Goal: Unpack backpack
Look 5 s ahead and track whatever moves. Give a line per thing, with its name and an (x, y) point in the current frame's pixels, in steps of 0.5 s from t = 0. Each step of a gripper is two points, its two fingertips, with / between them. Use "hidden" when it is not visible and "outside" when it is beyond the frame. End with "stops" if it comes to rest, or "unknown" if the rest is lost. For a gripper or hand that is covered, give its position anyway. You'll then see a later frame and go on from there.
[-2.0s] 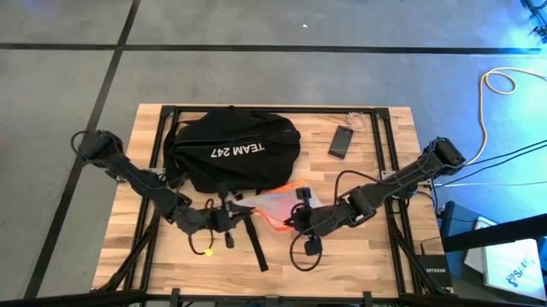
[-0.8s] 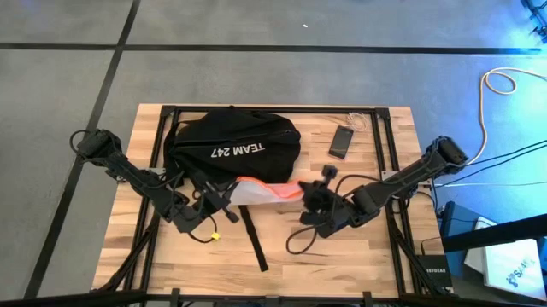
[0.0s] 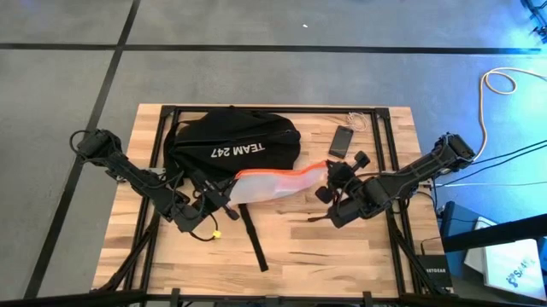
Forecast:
translucent mesh pouch with orange zipper: (278, 182) (279, 182) (280, 188) (282, 193) (289, 193) (292, 201) (293, 206) (297, 207) (299, 207) (303, 207) (305, 207)
gold foil-wrapped ball: hidden hidden hidden hidden hidden (281, 206) (282, 210) (283, 211) (287, 213) (291, 213) (296, 214)
pink scalloped ring: hidden hidden (303, 183) (303, 188) (308, 192) (309, 193) (306, 196) stops
robot's left gripper: (238, 176)/(238, 176) (238, 176)/(238, 176) (246, 180)/(246, 180) (253, 184)/(254, 186) (259, 184)/(263, 196) (265, 195)/(266, 213) (261, 191)/(262, 209) (266, 196)/(265, 212) (271, 203)/(269, 219) (273, 203)/(272, 220) (288, 202)/(287, 219)
robot's right gripper: (327, 161)/(327, 161) (343, 160)/(343, 160) (343, 162)/(343, 162) (342, 163)/(342, 163) (340, 163)/(340, 163) (341, 164)/(341, 164) (332, 181)/(336, 175) (309, 205)/(314, 188) (308, 205)/(314, 188) (304, 212)/(309, 195) (307, 216)/(311, 203)

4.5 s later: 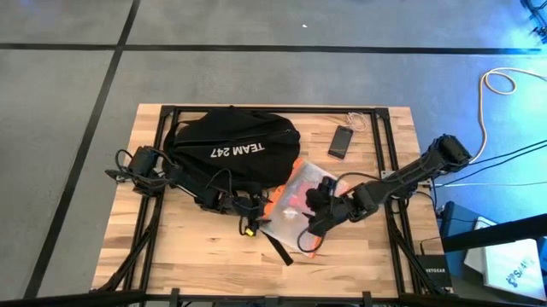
translucent mesh pouch with orange zipper: (303, 207) (305, 207) (308, 207) (310, 208) stops
gold foil-wrapped ball: (291, 213) (296, 214) (301, 216) hidden hidden hidden hidden hidden hidden (342, 219) (360, 225)
pink scalloped ring: (306, 197) (308, 198) (311, 199) hidden hidden hidden hidden hidden hidden hidden (336, 190)
robot's left gripper: (273, 203)/(272, 220) (288, 202)/(287, 219) (289, 208)/(288, 220) (288, 213)/(288, 216) (288, 213)/(288, 216) (287, 213)/(287, 216) (293, 214)/(293, 220) (301, 213)/(300, 228) stops
robot's right gripper: (304, 212)/(309, 195) (307, 216)/(311, 203) (308, 216)/(311, 203) (295, 221)/(296, 212) (300, 218)/(300, 214) (306, 221)/(306, 217) (296, 223)/(297, 220) (306, 221)/(306, 218) (317, 215)/(317, 212) (331, 213)/(331, 209) (345, 209)/(345, 205)

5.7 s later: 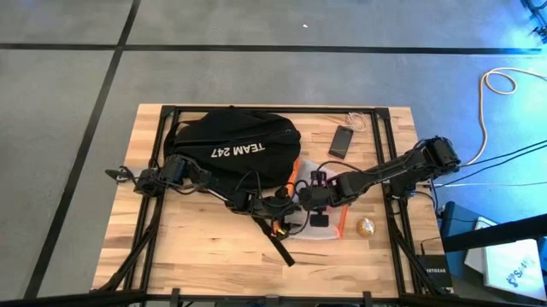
pink scalloped ring: (336, 189) (336, 189) (336, 190) (336, 191) (336, 191) hidden hidden hidden (365, 195) stops
robot's right gripper: (308, 202)/(308, 199) (326, 199)/(328, 193) (350, 210)/(352, 196) (338, 228)/(339, 216) (322, 223)/(322, 211) (319, 200)/(321, 188) (339, 202)/(341, 191) (358, 215)/(361, 203) (339, 211)/(342, 199) (312, 211)/(315, 199) (326, 207)/(329, 195)

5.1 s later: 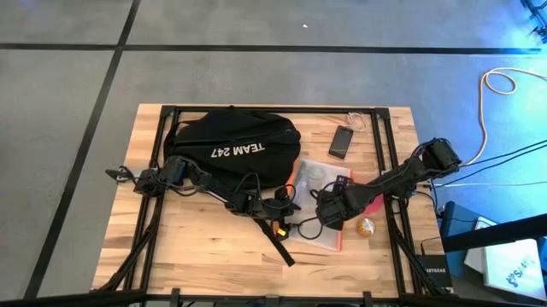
gold foil-wrapped ball: (366, 228) (366, 228) (366, 228) (365, 230) (365, 235) (366, 281) stops
pink scalloped ring: (367, 196) (367, 196) (367, 196) (368, 201) (370, 210) (372, 240) stops
small blue and white box: hidden hidden hidden hidden (352, 195) (358, 205) (358, 205) (358, 205) (358, 205) (359, 206) (362, 209)
purple stationery item: (303, 188) (303, 188) (303, 188) (304, 188) (308, 188) (309, 188) (309, 188) (310, 185) stops
robot's left gripper: (300, 211)/(300, 226) (299, 211)/(300, 226) (300, 211)/(301, 225) (300, 210)/(301, 225) (300, 209)/(301, 223) (300, 209)/(301, 224) (298, 204)/(300, 218) (295, 193)/(299, 206) stops
robot's right gripper: (331, 206)/(335, 195) (350, 198)/(354, 187) (323, 192)/(328, 181) (320, 181)/(325, 171) (332, 187)/(336, 176) (340, 185)/(345, 174) (337, 199)/(340, 188) (331, 204)/(335, 192) (338, 197)/(343, 187) (348, 203)/(352, 192) (340, 190)/(345, 180)

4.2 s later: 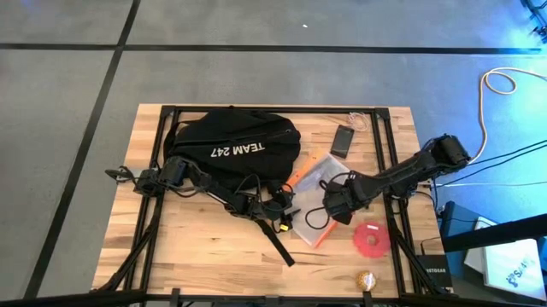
translucent mesh pouch with orange zipper: (319, 198) (319, 198) (320, 198) (320, 199) (320, 200) (320, 200) (321, 200) (323, 202) (324, 203) (317, 196) (304, 184)
small blue and white box: (358, 205) (360, 207) (362, 210) (364, 213) (365, 215) (364, 214) (365, 214) (366, 215) (367, 216) (363, 216) (359, 215)
robot's left gripper: (295, 195)/(299, 209) (295, 195)/(300, 209) (295, 195)/(300, 209) (295, 196)/(300, 210) (296, 196)/(300, 210) (298, 176)/(302, 191) (300, 173)/(301, 183) (300, 183)/(301, 190) (301, 190)/(301, 190) (302, 178)/(302, 178) (296, 155)/(296, 155)
robot's right gripper: (343, 203)/(347, 192) (345, 192)/(350, 181) (342, 190)/(349, 180) (355, 192)/(361, 183) (351, 196)/(358, 187) (345, 193)/(351, 185) (342, 194)/(348, 185) (339, 195)/(346, 186) (339, 194)/(345, 185) (339, 186)/(345, 177) (338, 165)/(346, 157)

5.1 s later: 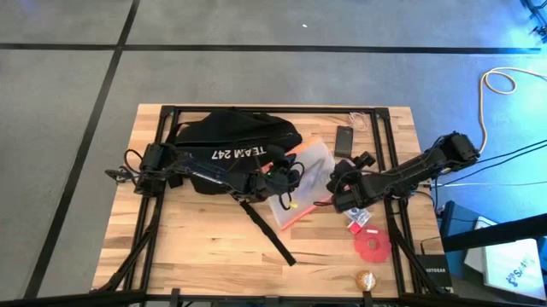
translucent mesh pouch with orange zipper: (301, 182) (299, 184) (298, 185) (297, 186) (299, 189) (299, 187) (300, 185) (301, 176) (299, 166) (303, 173) (304, 170)
dark pen: hidden hidden (309, 173) (309, 174) (309, 175) (309, 174) (309, 173) hidden hidden hidden (311, 186)
robot's left gripper: (295, 154)/(295, 154) (292, 160)/(292, 160) (291, 162)/(294, 173) (290, 158)/(293, 173) (285, 162)/(287, 176) (285, 166)/(286, 171) (292, 169)/(292, 169) (290, 154)/(290, 154) (287, 142)/(287, 143) (293, 153)/(293, 153) (293, 148)/(293, 148)
robot's right gripper: (337, 164)/(346, 156) (343, 165)/(353, 159) (342, 168)/(352, 161) (341, 169)/(350, 162) (340, 170)/(349, 163) (339, 170)/(348, 163) (339, 170)/(348, 163) (335, 175)/(343, 167) (327, 174)/(335, 166) stops

